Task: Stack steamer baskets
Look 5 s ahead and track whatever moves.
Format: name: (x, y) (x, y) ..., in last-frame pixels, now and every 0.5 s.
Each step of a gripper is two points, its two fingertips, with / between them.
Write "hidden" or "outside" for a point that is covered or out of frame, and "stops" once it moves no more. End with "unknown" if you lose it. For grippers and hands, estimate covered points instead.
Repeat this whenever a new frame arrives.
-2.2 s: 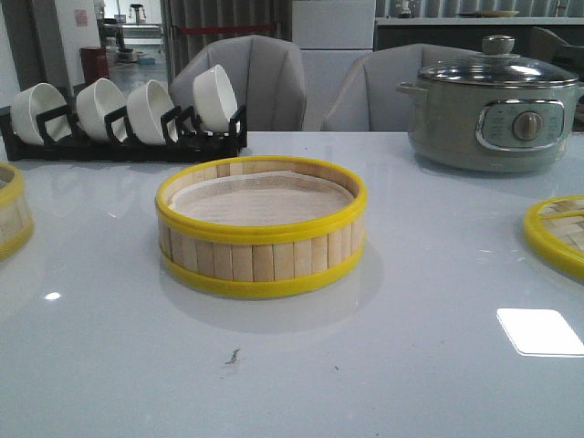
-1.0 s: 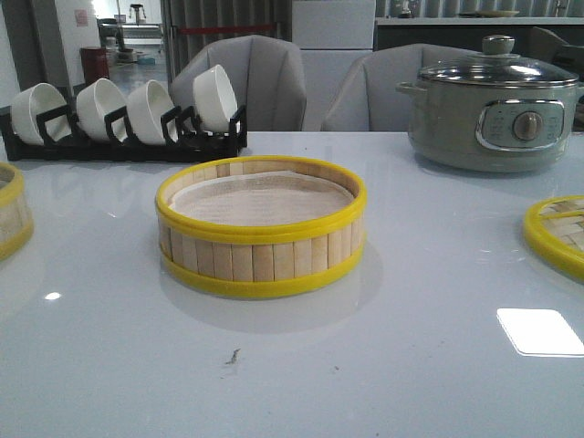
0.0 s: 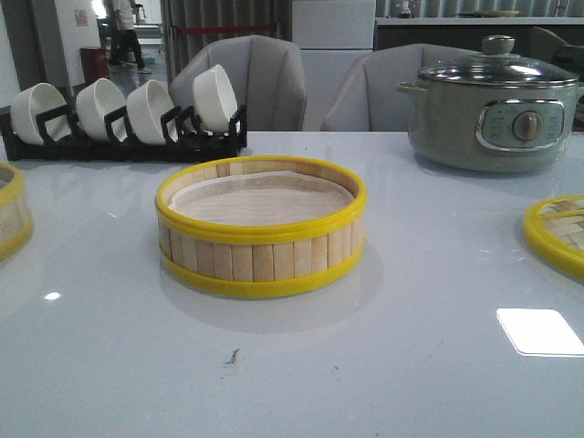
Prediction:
robot's left gripper: outside outside outside outside outside outside outside outside outside outside/(6, 137) outside/(23, 209)

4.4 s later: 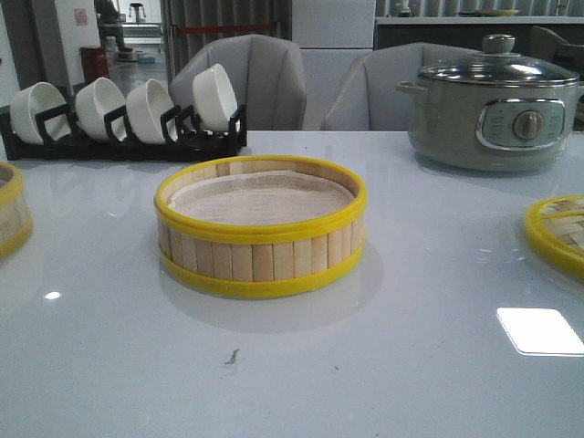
bamboo steamer basket with yellow rims: (13, 210) (13, 210) (13, 210) (17, 199) (66, 180) (172, 174) (257, 169) stops
robot's left gripper: outside outside/(30, 199) outside/(33, 231) (11, 230)/(25, 229) (128, 133)/(141, 133) (336, 139)/(351, 141) (358, 180)/(371, 183) (354, 177)/(374, 182) (337, 149)/(371, 159) outside outside

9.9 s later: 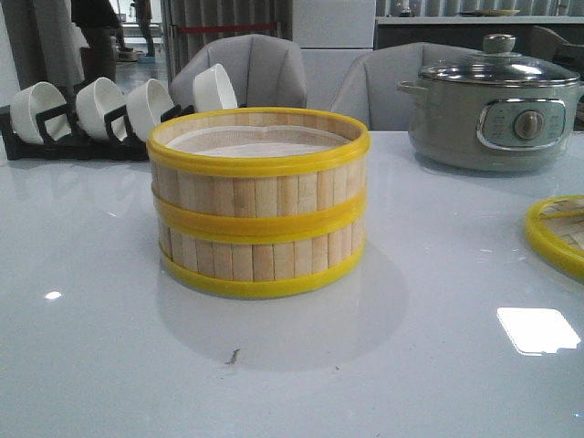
woven steamer lid with yellow rim: (561, 235) (559, 234) (557, 233) (545, 141) (367, 77) (269, 113) (252, 126) stops
robot's right gripper: outside outside outside outside outside (257, 54)/(278, 54) (246, 59)/(267, 59) (255, 59)/(276, 59) (259, 59)/(280, 59) (254, 57)/(285, 58) outside

